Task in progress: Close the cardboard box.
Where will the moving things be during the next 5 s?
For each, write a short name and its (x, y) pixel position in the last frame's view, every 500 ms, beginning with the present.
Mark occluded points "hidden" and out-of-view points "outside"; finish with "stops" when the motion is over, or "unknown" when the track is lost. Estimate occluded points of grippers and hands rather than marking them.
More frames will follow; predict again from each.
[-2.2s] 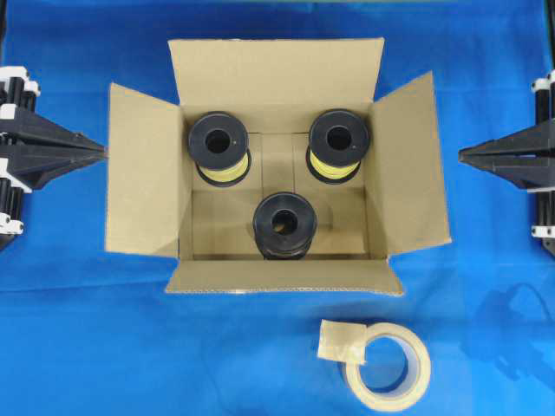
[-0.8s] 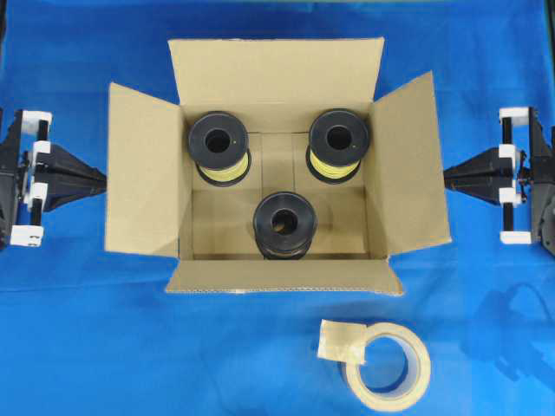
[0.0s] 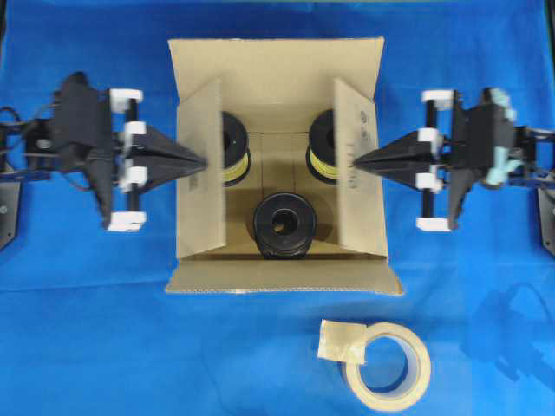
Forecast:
cardboard box: (279, 168) (279, 168) (280, 164) (280, 160) (280, 160) (280, 160) (280, 160) (279, 149) stops
robot's left gripper: (193, 163) (231, 170) (265, 127) (292, 87) (294, 96) (294, 96) (294, 96) (293, 98) (293, 99) (294, 99) (284, 30)
robot's right gripper: (372, 164) (339, 169) (339, 168) (339, 168) (339, 167) (388, 202) (408, 321) (391, 277) (379, 209) (373, 211) (372, 211)

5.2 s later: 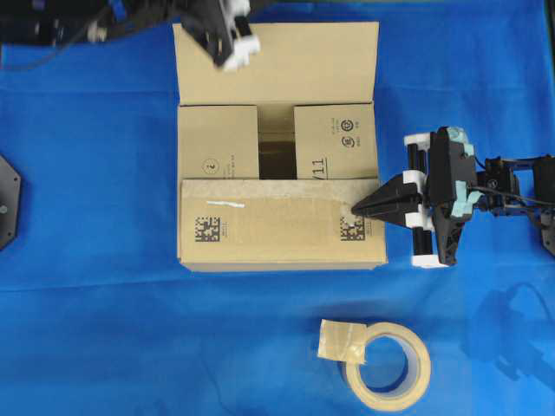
cardboard box: (279, 149) (279, 153) (280, 170) (280, 186) stops
robot's left gripper: outside outside (263, 34) (234, 119) (215, 156) (214, 161) (215, 172) (200, 172) (201, 174) (202, 177) (202, 180)
robot's right gripper: (372, 211) (371, 210) (371, 209) (370, 208) (369, 200) (368, 176) stops

